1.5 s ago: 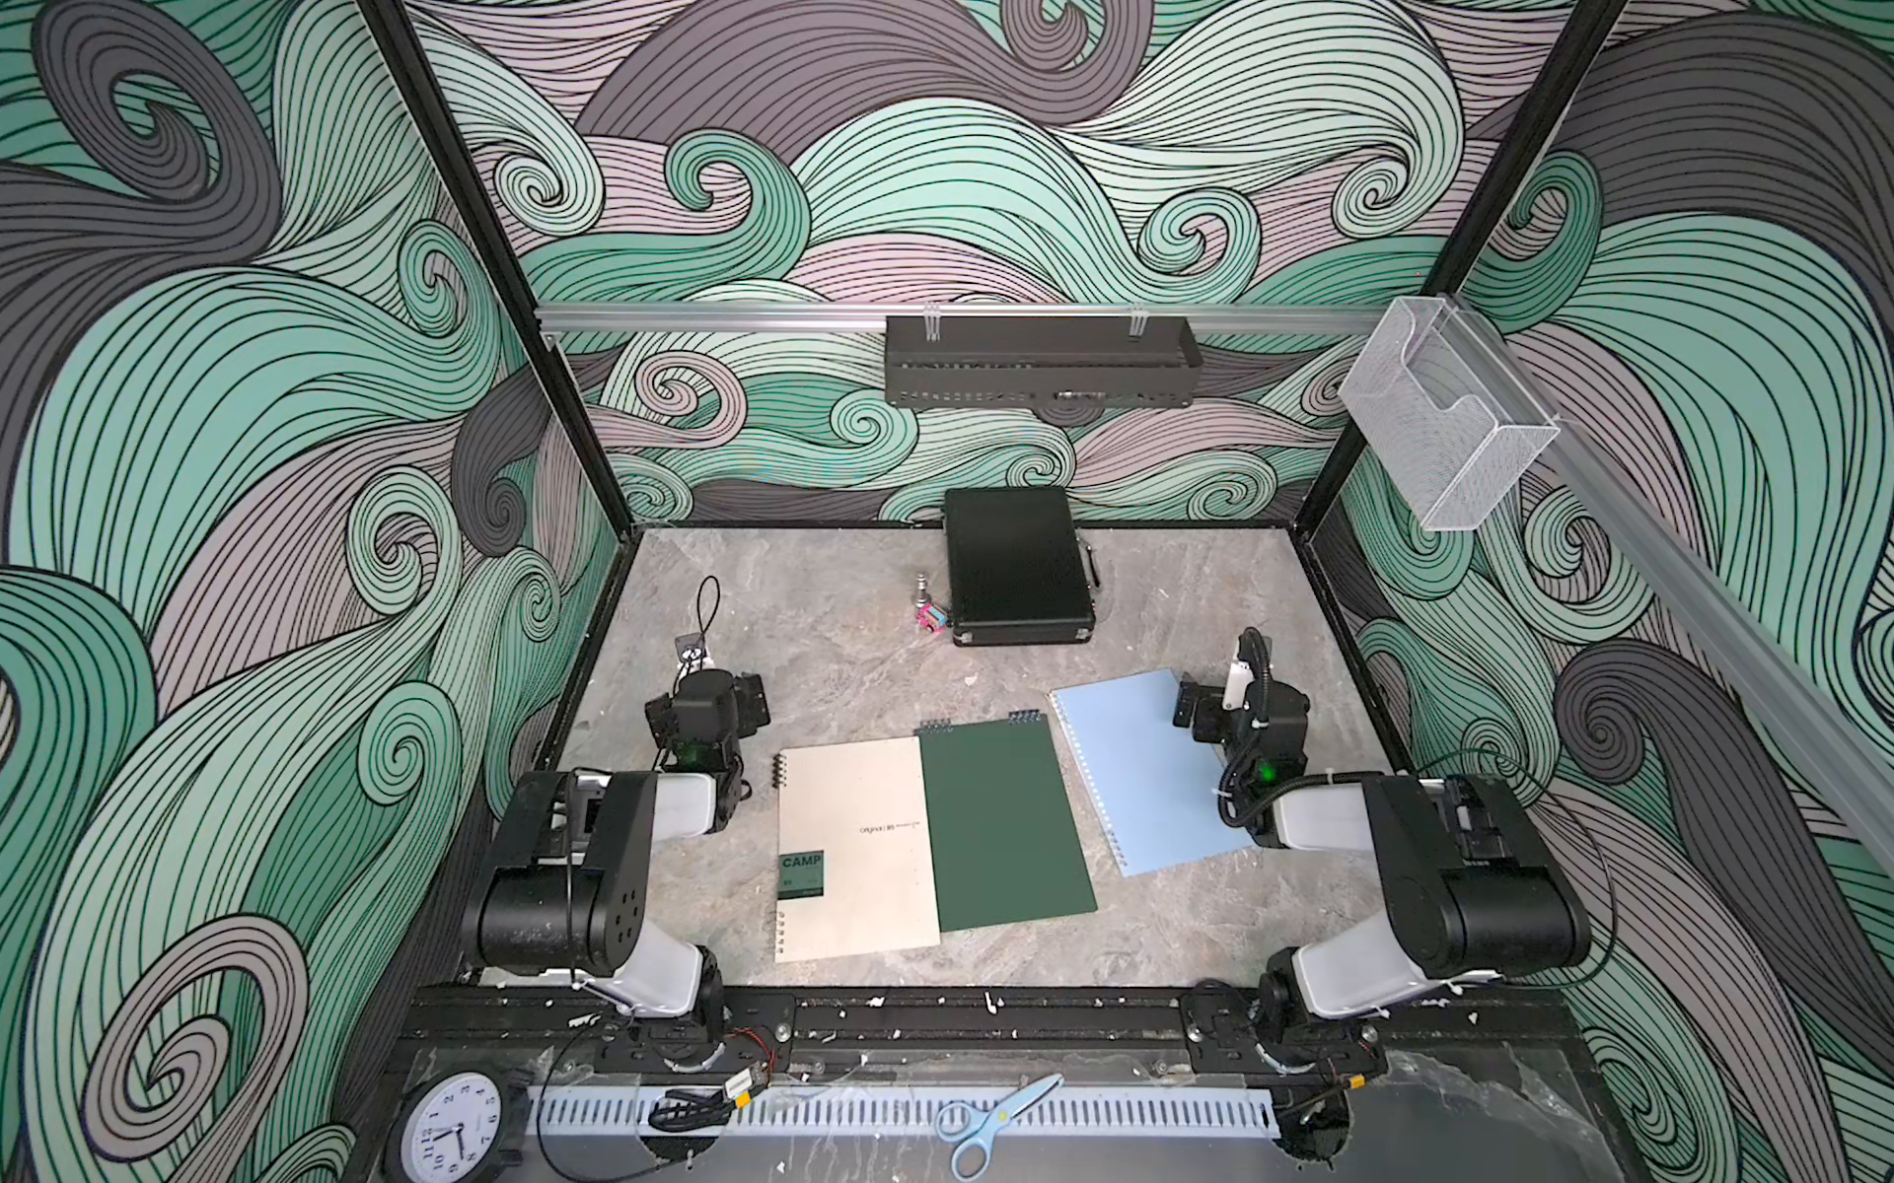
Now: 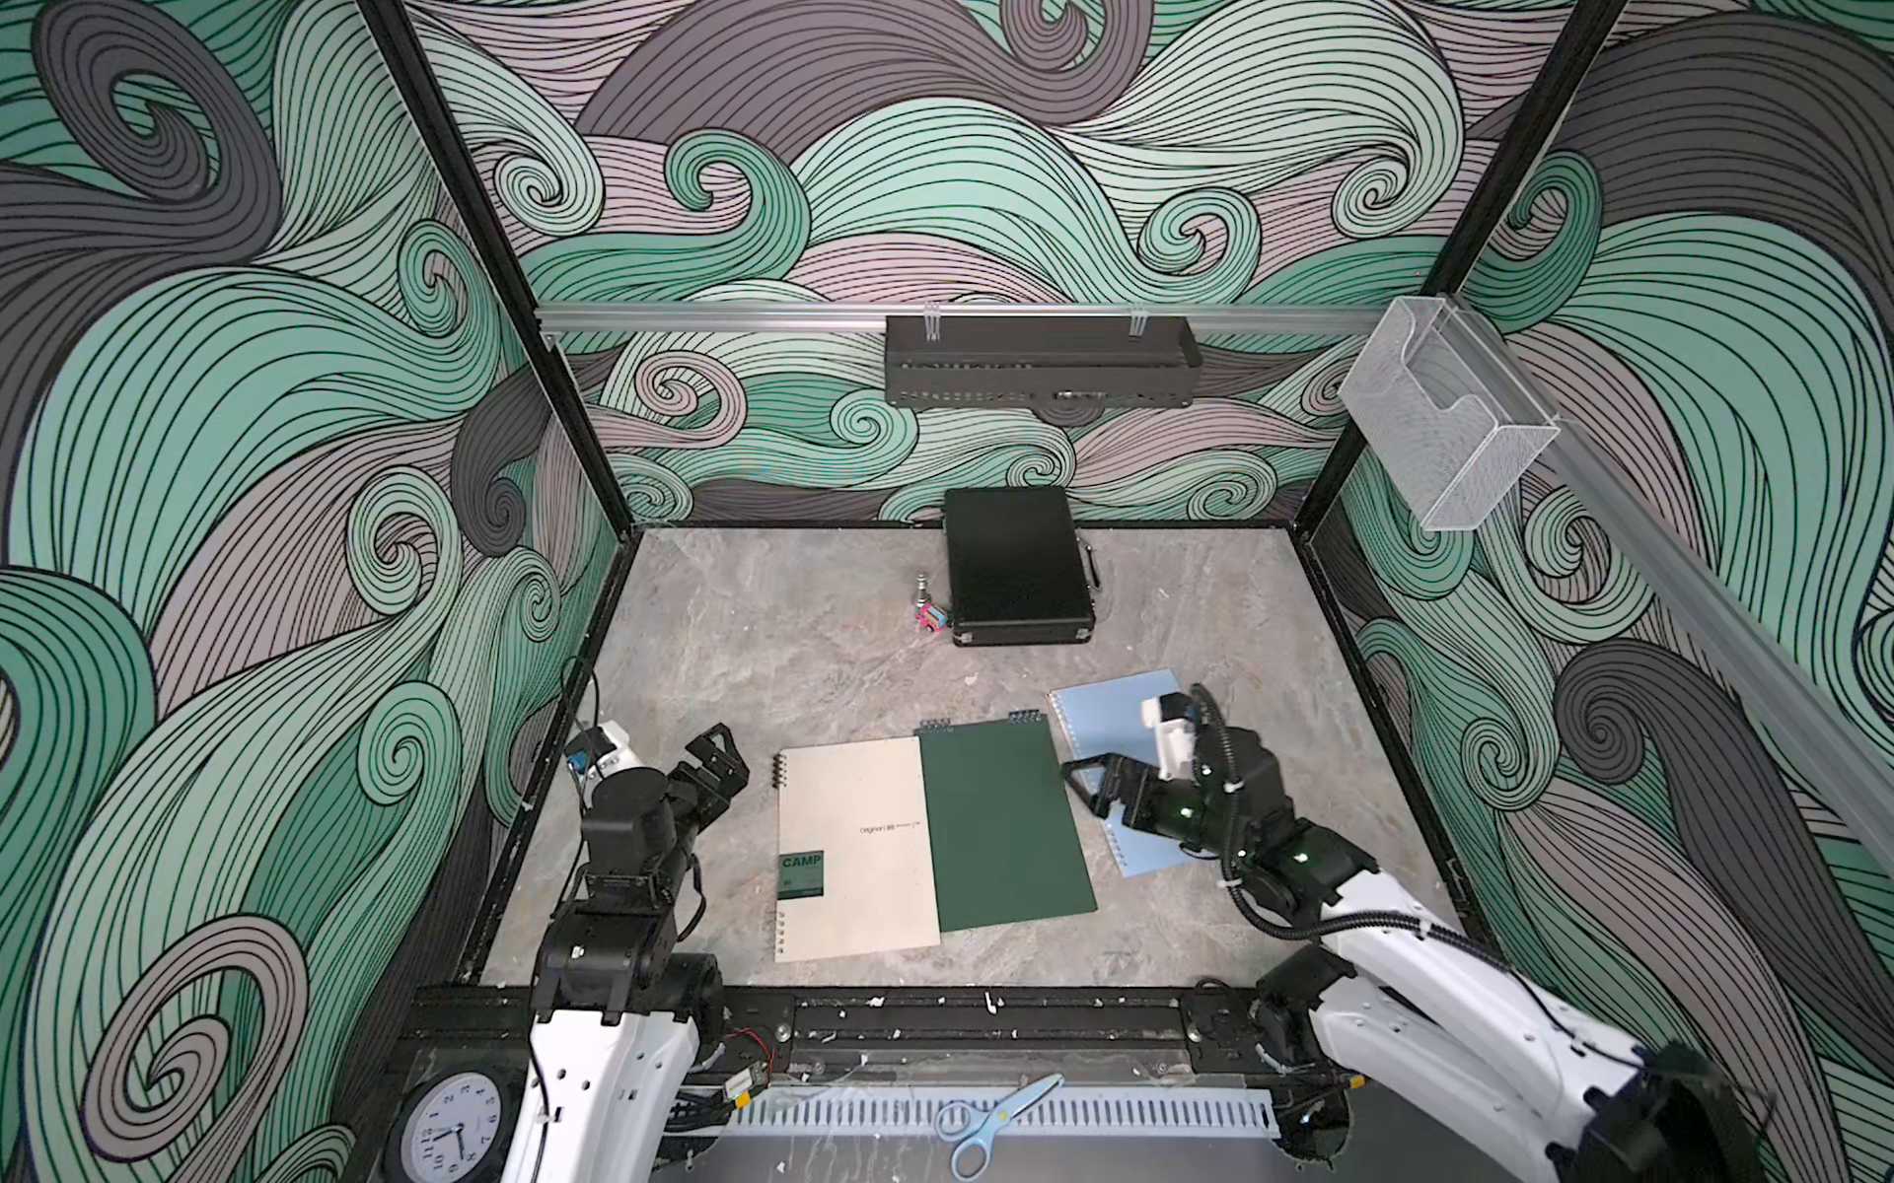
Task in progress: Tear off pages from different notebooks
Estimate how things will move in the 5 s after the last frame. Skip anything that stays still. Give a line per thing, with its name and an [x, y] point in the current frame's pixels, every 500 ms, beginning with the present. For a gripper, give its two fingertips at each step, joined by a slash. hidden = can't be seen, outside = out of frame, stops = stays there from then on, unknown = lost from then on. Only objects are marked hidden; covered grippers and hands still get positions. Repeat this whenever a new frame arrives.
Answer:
dark green notebook: [1003, 822] [1003, 822] [1003, 822] [1003, 822] [1003, 822] [1003, 822] [1039, 807] [1083, 788] [1101, 781] stops
light blue notebook: [1148, 769] [1148, 769] [1148, 769] [1148, 769] [1148, 769] [1148, 769] [1170, 761] [1197, 752] stops
robot's left gripper: [668, 781]/[725, 731] [706, 818]/[762, 765] [716, 842]/[773, 790] [727, 862]/[782, 808] [728, 862]/[783, 807] [731, 865]/[783, 808] [744, 848]/[795, 793] [779, 827]/[835, 781] [801, 825]/[861, 786] [793, 841]/[854, 802] [800, 849]/[859, 813]
robot's right gripper: [1066, 767]/[1112, 782] [920, 837]/[977, 821] [906, 829]/[959, 822] [862, 812]/[912, 810] [896, 821]/[948, 818] [852, 823]/[900, 819] [915, 806]/[966, 810] [974, 774]/[1025, 787] [941, 800]/[987, 808] [931, 823]/[957, 827] [933, 827]/[949, 829]

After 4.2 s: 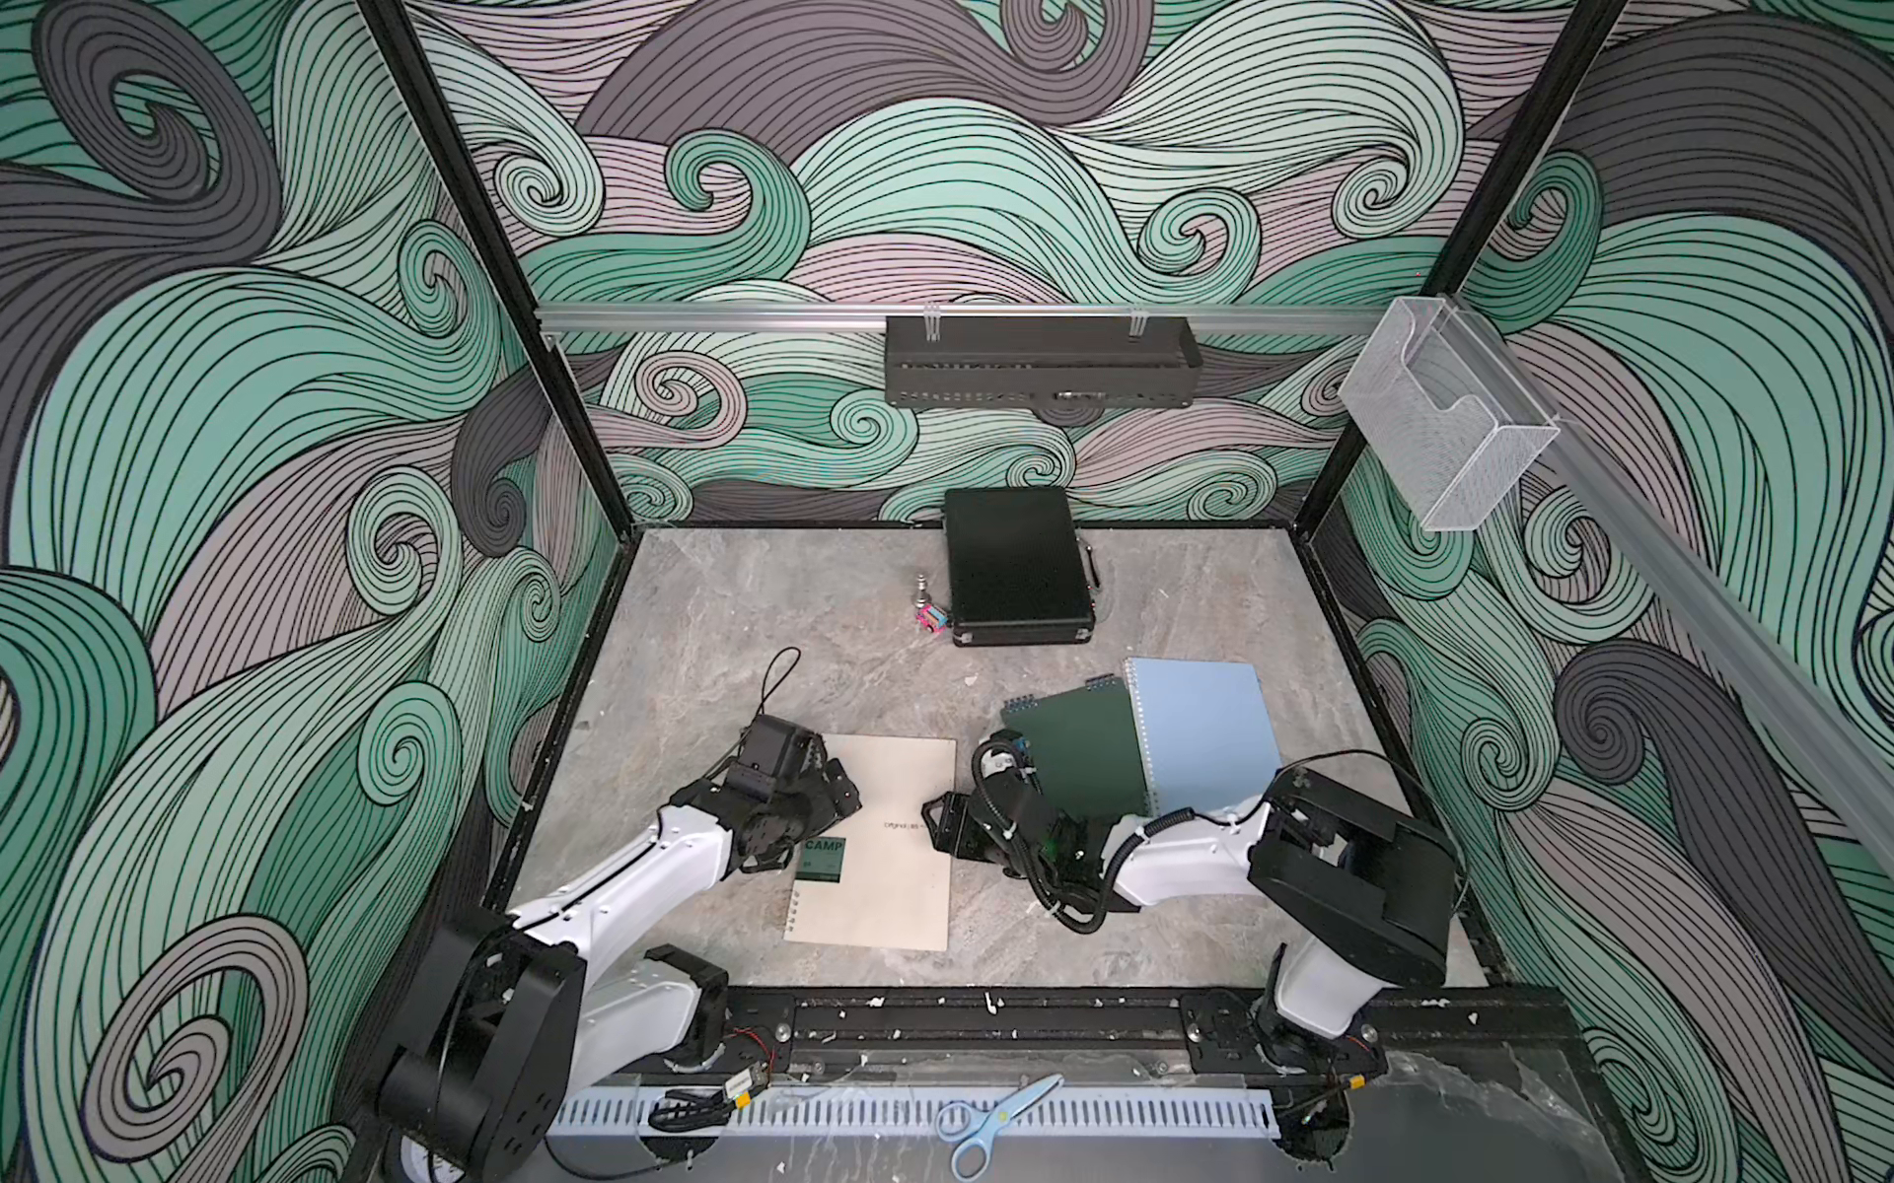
robot's left gripper: [793, 834]/[854, 795] [794, 846]/[854, 808] [800, 851]/[859, 815] [801, 851]/[860, 815] [786, 844]/[850, 808] [765, 759]/[840, 731] [811, 747]/[884, 732] [823, 746]/[879, 737] [836, 746]/[838, 746] stops
robot's right gripper: [926, 810]/[968, 818] [934, 826]/[953, 829] [935, 824]/[946, 826] [906, 813]/[918, 815] [907, 809]/[916, 810] [881, 803]/[890, 802] [857, 803]/[864, 801] [827, 812]/[837, 807] [833, 805]/[853, 792] [930, 725]/[981, 724] [972, 731]/[1031, 734]

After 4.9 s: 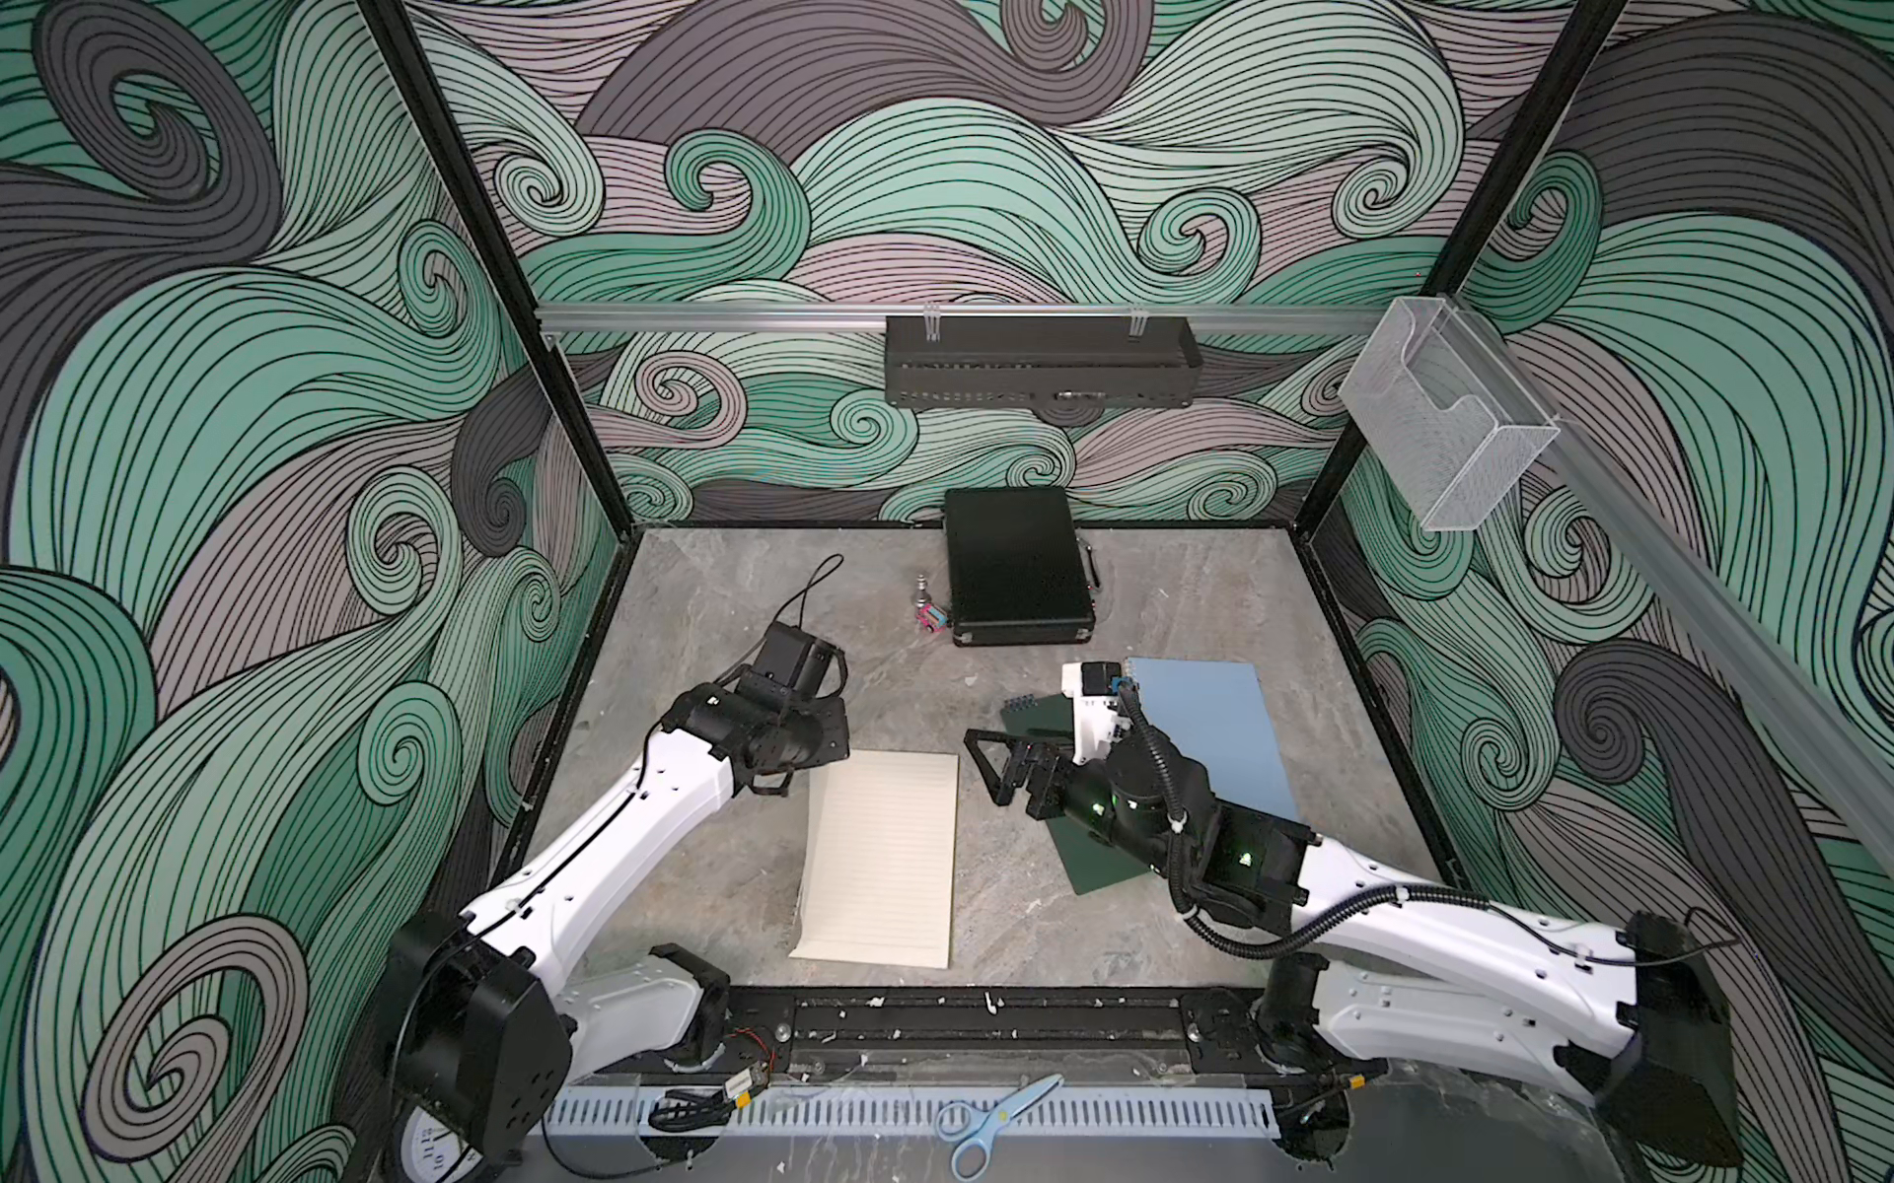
robot's right gripper: [969, 735]/[1025, 734] [1008, 734]/[1073, 744] [971, 816]/[1010, 811] [937, 843]/[968, 837] [926, 853]/[951, 847] [927, 849]/[947, 845] [944, 846]/[963, 843] stops

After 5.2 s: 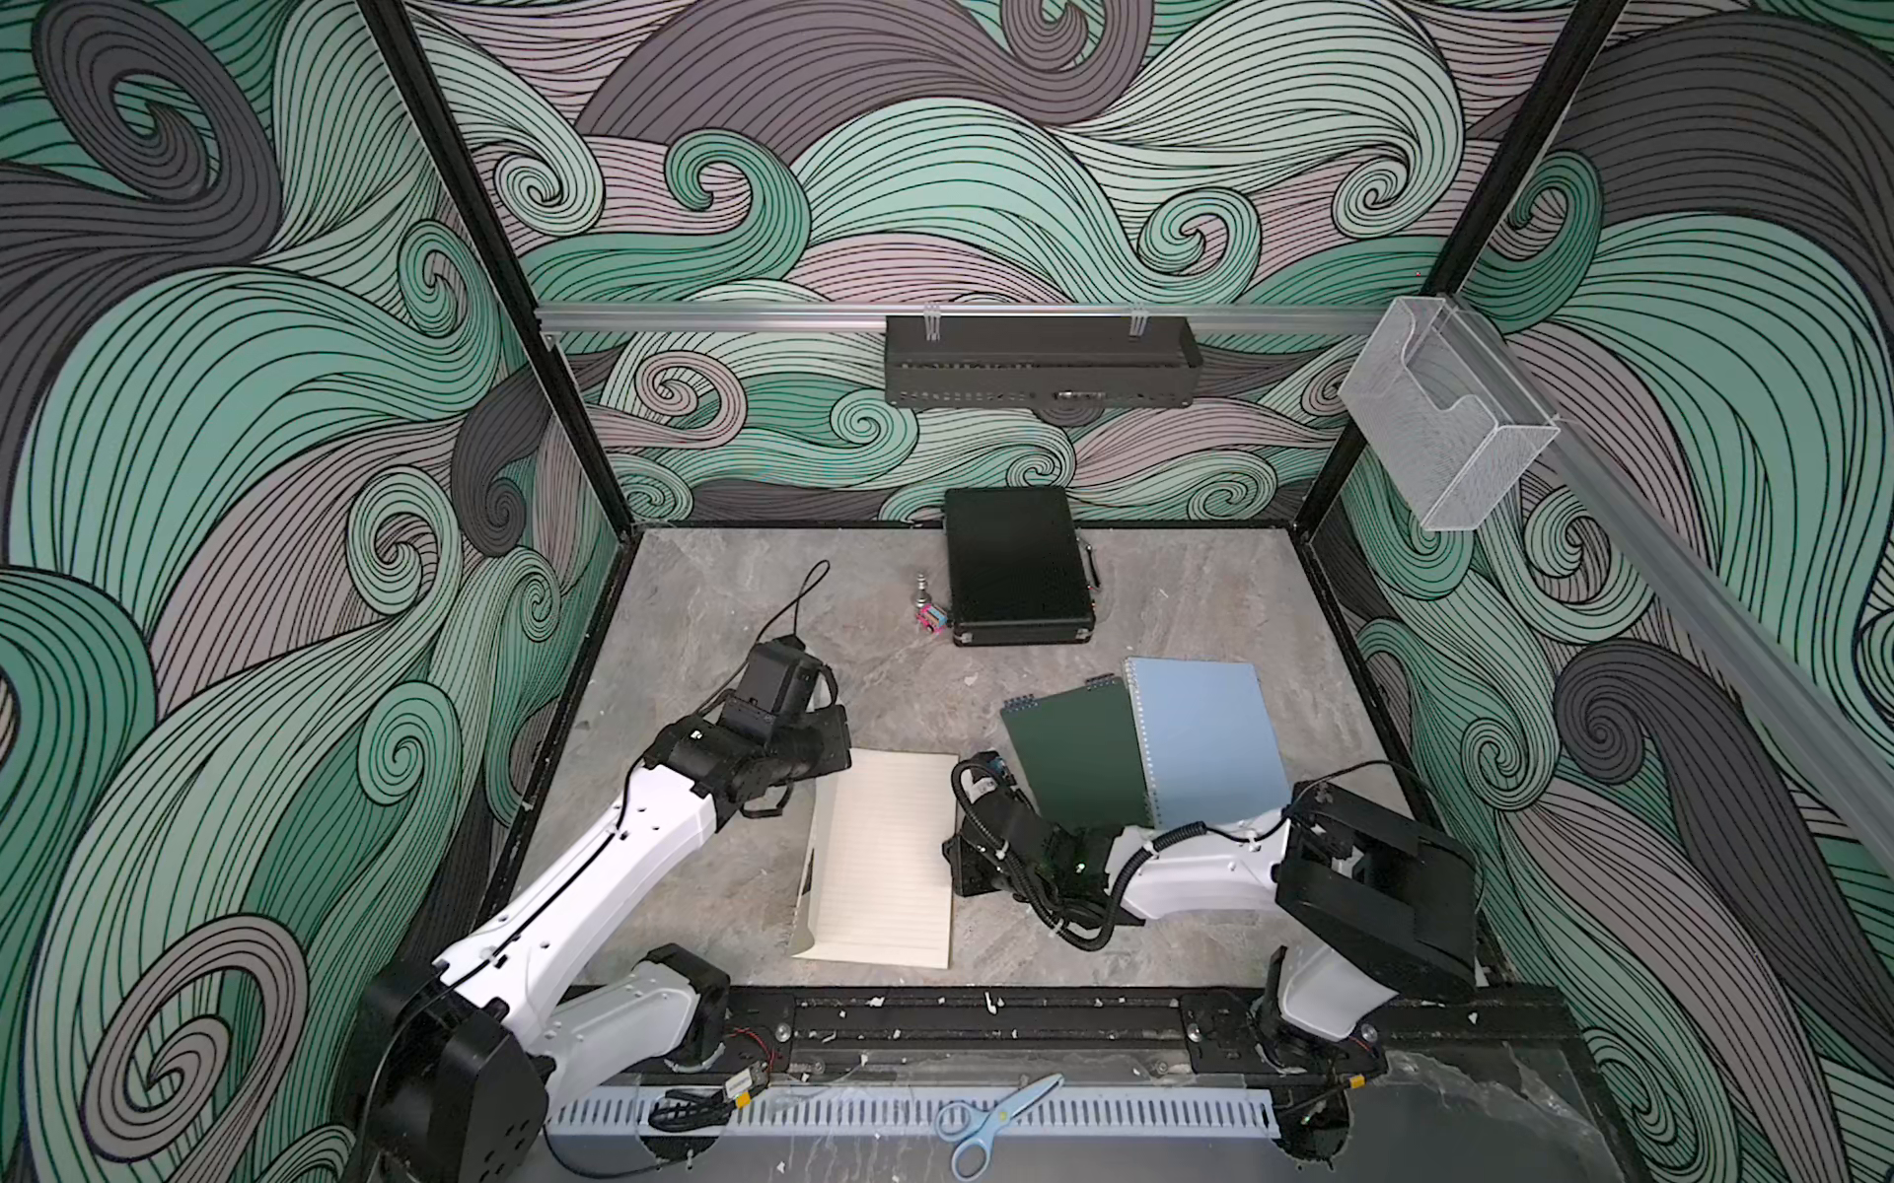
robot's right gripper: [944, 849]/[952, 848] [937, 852]/[958, 849] [910, 868]/[962, 866] [903, 853]/[963, 847] [907, 839]/[971, 834] [942, 842]/[988, 839] stops

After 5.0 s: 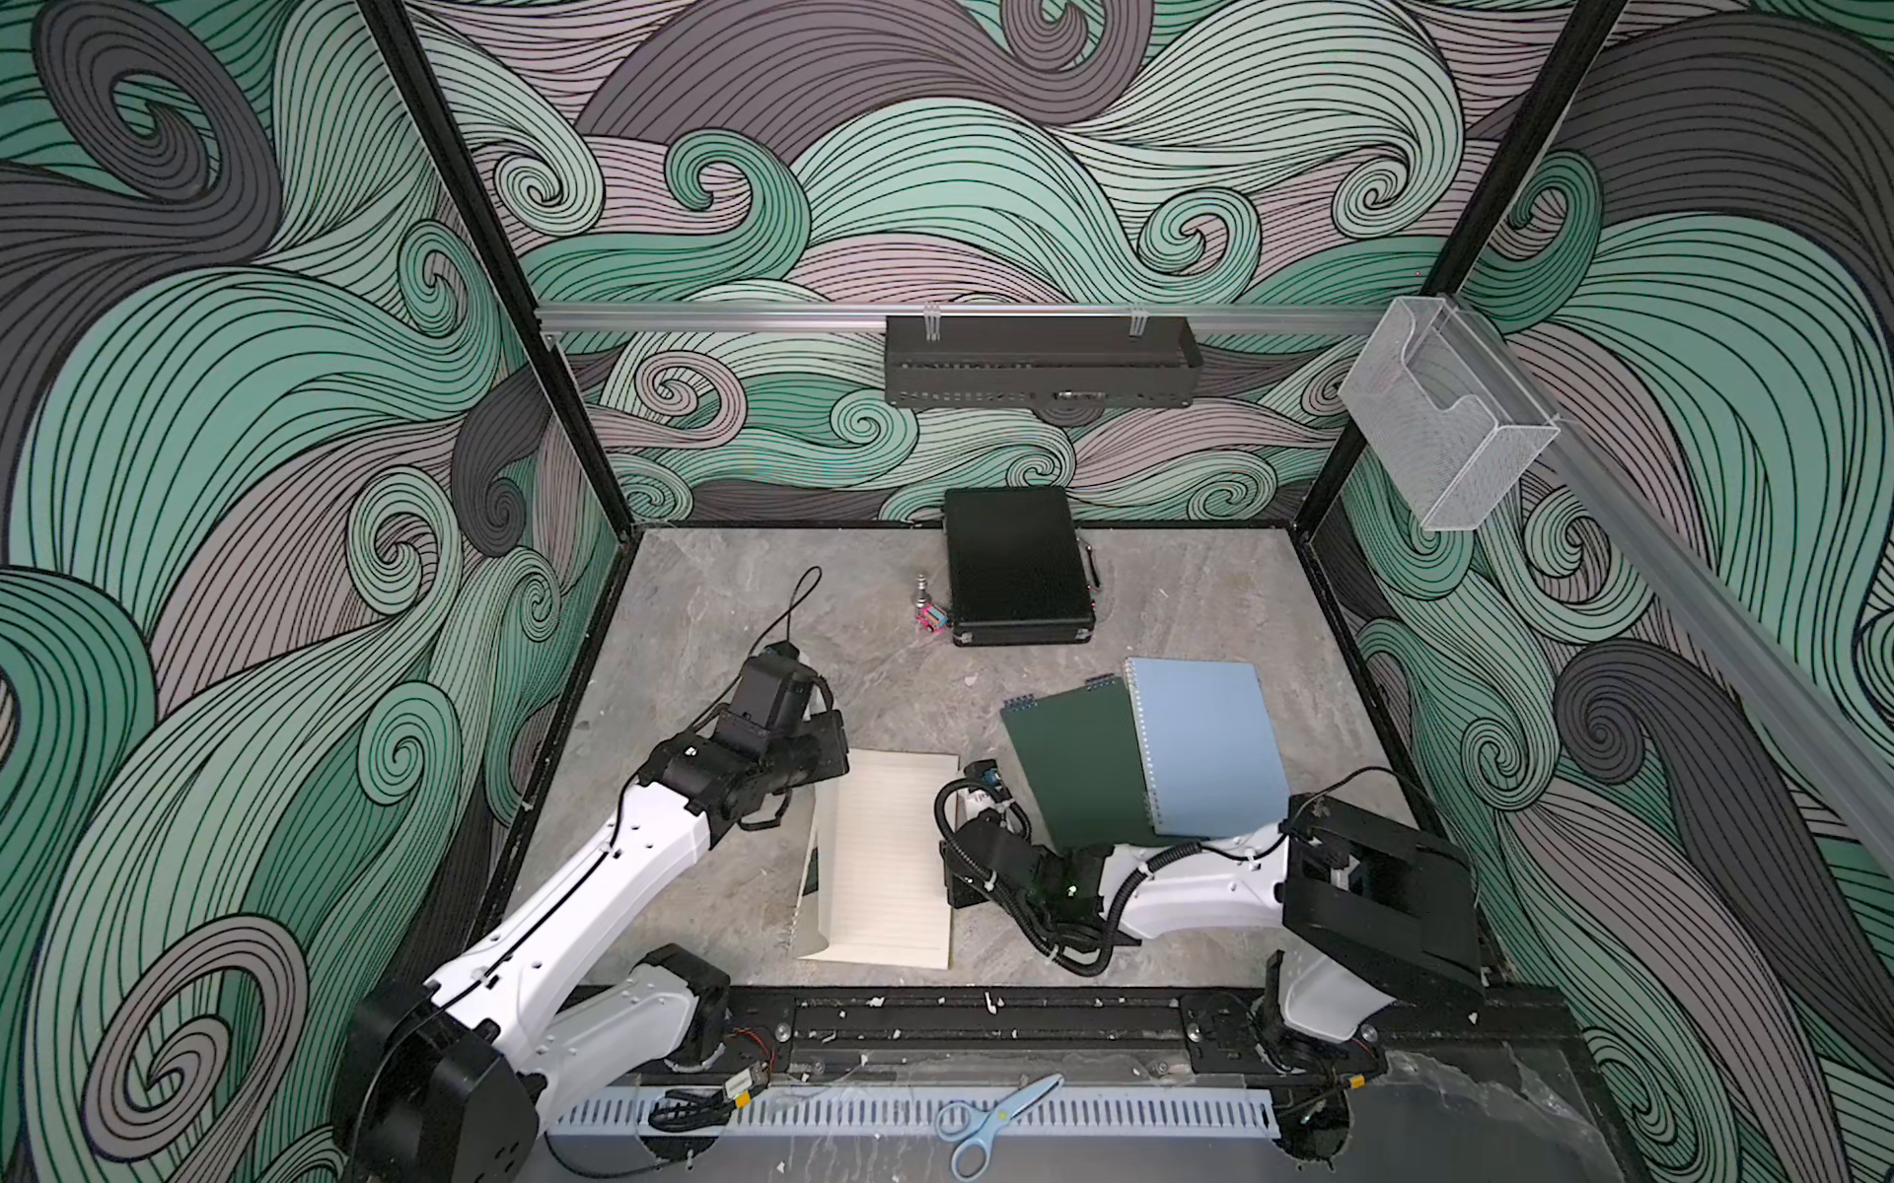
robot's right gripper: [941, 847]/[956, 844] [955, 851]/[972, 846] [947, 859]/[963, 854] [939, 859]/[954, 854] [942, 867]/[956, 863] [941, 869]/[954, 866] [949, 871]/[963, 869] [941, 873]/[955, 871] stops

